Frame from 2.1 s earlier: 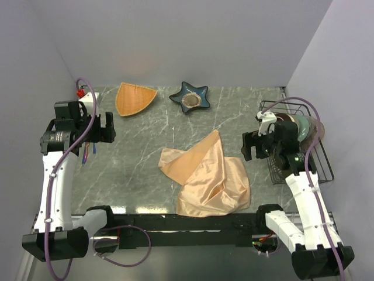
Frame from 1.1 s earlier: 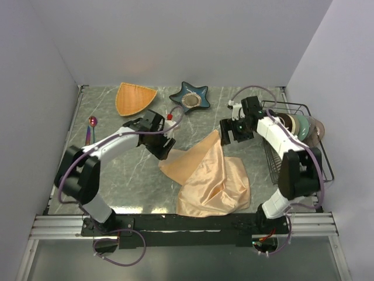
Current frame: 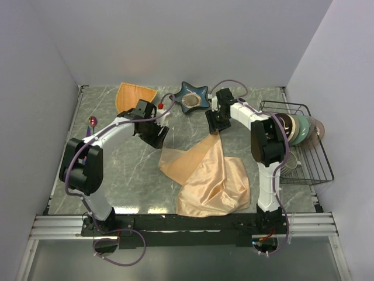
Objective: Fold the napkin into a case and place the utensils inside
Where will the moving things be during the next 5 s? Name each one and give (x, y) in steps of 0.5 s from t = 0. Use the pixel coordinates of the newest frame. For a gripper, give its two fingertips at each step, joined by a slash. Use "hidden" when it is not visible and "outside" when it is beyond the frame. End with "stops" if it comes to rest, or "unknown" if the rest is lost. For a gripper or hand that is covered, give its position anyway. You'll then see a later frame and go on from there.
peach satin napkin: (208, 179) (209, 175) (215, 169) (218, 167) (219, 167) (219, 167) (219, 167) (208, 150) (195, 130) (187, 148) (184, 167)
robot's left gripper: (153, 141)/(162, 148) (152, 142)/(162, 149) (151, 138)/(158, 154) (162, 138)/(165, 154) (174, 137)/(175, 148) (175, 140)/(178, 147) (177, 149)/(177, 149) (156, 101)/(156, 101) (111, 102)/(111, 102) (103, 116)/(103, 116) (128, 117)/(128, 117)
robot's right gripper: (211, 133)/(219, 131) (215, 127)/(215, 127) (234, 111)/(234, 111) (243, 118)/(243, 118) (244, 119)/(244, 119) (243, 119)/(243, 119) (244, 119)/(244, 119) (262, 93)/(262, 93) (277, 91)/(277, 91) (268, 102)/(268, 102) (234, 113)/(234, 113)

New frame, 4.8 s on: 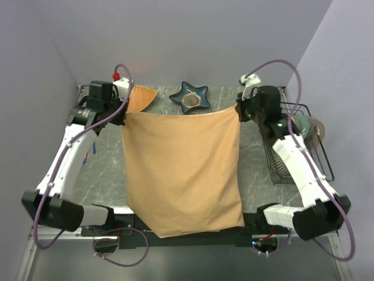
peach satin napkin: (183, 170) (185, 160) (186, 163) (186, 163) (185, 163) (186, 162) (186, 159) stops
robot's left gripper: (125, 116)/(125, 116) (134, 123)/(134, 123) (136, 131)/(136, 131) (136, 168)/(136, 168) (136, 163)/(136, 163) (138, 147)/(139, 147) (127, 150)/(138, 163) (139, 160)/(147, 178) (141, 162)/(147, 181) (139, 160)/(145, 179) (125, 125)/(136, 143)
robot's right gripper: (237, 107)/(237, 107) (228, 112)/(228, 112) (232, 115)/(232, 115) (234, 143)/(234, 143) (232, 147)/(232, 147) (232, 140)/(232, 140) (227, 147)/(227, 147) stops

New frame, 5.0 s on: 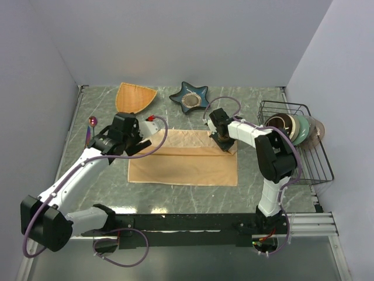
robot's left gripper: (124, 126)/(135, 144) (128, 133)/(138, 143) (132, 143)/(138, 146) (135, 151)/(135, 151) (133, 148)/(135, 149) (134, 148)/(138, 149) (131, 155)/(131, 155) (126, 165)/(130, 169) (122, 162)/(127, 171) (125, 147)/(131, 156) (130, 152)/(135, 159)
robot's right gripper: (227, 149)/(227, 149) (225, 151)/(225, 151) (224, 151)/(224, 151) (225, 151)/(225, 151) (225, 150)/(225, 150) (225, 151)/(225, 151) (228, 153)/(228, 153) (229, 160)/(229, 160) (229, 165)/(233, 160) (226, 161)/(232, 155) (227, 163)/(231, 159)

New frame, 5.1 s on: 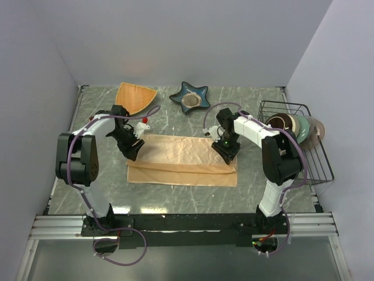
peach satin napkin: (183, 160) (183, 160) (183, 160) (183, 160) (180, 152) stops
robot's left gripper: (131, 153)/(135, 160) (133, 156)/(135, 158) (133, 158)/(133, 158) (133, 132)/(133, 132) (127, 102)/(127, 102) (139, 142)/(140, 143) (133, 124)/(139, 127) (126, 120)/(133, 124) (125, 118)/(131, 122) (123, 121)/(130, 124) (122, 124)/(128, 127)
robot's right gripper: (228, 164)/(231, 160) (230, 163)/(230, 163) (231, 162)/(231, 162) (237, 134)/(237, 134) (247, 97)/(247, 97) (227, 128)/(234, 124) (211, 115)/(220, 113) (201, 111)/(211, 108) (199, 118)/(211, 116) (205, 118)/(205, 118) (211, 121)/(211, 121)

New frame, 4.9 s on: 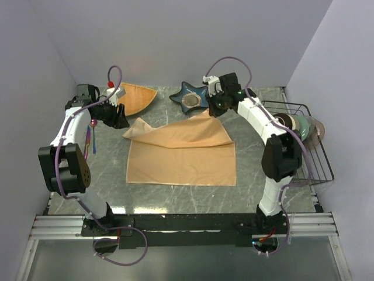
peach satin napkin: (182, 152) (181, 157) (181, 158) stops
robot's left gripper: (123, 122)/(129, 125) (119, 136)/(123, 142) (125, 145)/(126, 153) (128, 150)/(128, 155) (127, 152)/(127, 152) (128, 157)/(128, 157) (129, 167)/(129, 167) (129, 171)/(129, 171) (129, 176)/(129, 176) (128, 172)/(128, 179) (130, 167)/(131, 178)
robot's right gripper: (210, 115)/(210, 115) (221, 157)/(221, 157) (222, 156)/(222, 156) (222, 156)/(222, 156) (222, 154)/(222, 154) (226, 156)/(226, 156) (229, 163)/(229, 163) (231, 170)/(231, 170) (230, 172)/(232, 167) (228, 164)/(233, 157) (222, 165)/(229, 160)

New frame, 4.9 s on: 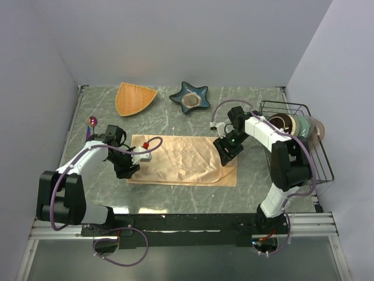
robot's left gripper: (129, 168)/(131, 178) (132, 171)/(133, 184) (131, 172)/(132, 182) (131, 172)/(131, 182) (130, 177)/(130, 179) (129, 176)/(129, 179) (130, 179)/(130, 180) (129, 174)/(129, 180) (139, 166)/(141, 173) (135, 164)/(137, 169) (130, 143)/(139, 148)
robot's right gripper: (223, 165)/(229, 160) (221, 168)/(227, 164) (227, 175)/(234, 170) (230, 173)/(236, 168) (230, 173)/(237, 168) (230, 173)/(237, 168) (228, 170)/(233, 167) (227, 166)/(230, 165) (221, 146)/(223, 145) (222, 153)/(225, 153) (225, 143)/(232, 142)

